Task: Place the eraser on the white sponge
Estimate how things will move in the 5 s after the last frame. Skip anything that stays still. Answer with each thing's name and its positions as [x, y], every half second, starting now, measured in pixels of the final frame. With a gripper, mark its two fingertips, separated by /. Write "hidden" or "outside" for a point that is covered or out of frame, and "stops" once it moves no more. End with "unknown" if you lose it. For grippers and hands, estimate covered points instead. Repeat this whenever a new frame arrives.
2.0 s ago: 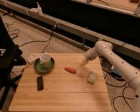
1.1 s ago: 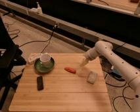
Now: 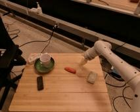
robot's right gripper: [79, 66]/[83, 56] [75, 65]/[77, 55] [66, 66]/[66, 55] [58, 71]/[55, 59] [56, 74]/[52, 61] [60, 77]/[55, 66] [53, 79]/[46, 69] [45, 79]/[36, 70] [44, 80]/[34, 71] [45, 82]/[34, 75] [45, 84]/[34, 78]

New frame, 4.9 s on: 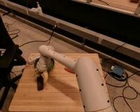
black rectangular eraser: [40, 83] [40, 83] [40, 83] [42, 82] [51, 81] [61, 79] [69, 77] [70, 77] [79, 69] [84, 69] [86, 70]
robot's right gripper: [45, 84]/[34, 78] [44, 85]/[33, 79] [42, 88]/[34, 82] [40, 86]/[38, 84] [42, 84]/[42, 83] [52, 81]/[52, 80] [65, 77]/[65, 76] [66, 77]/[66, 76] [75, 68]/[75, 67] [81, 68]/[81, 67] [82, 68]/[83, 67]

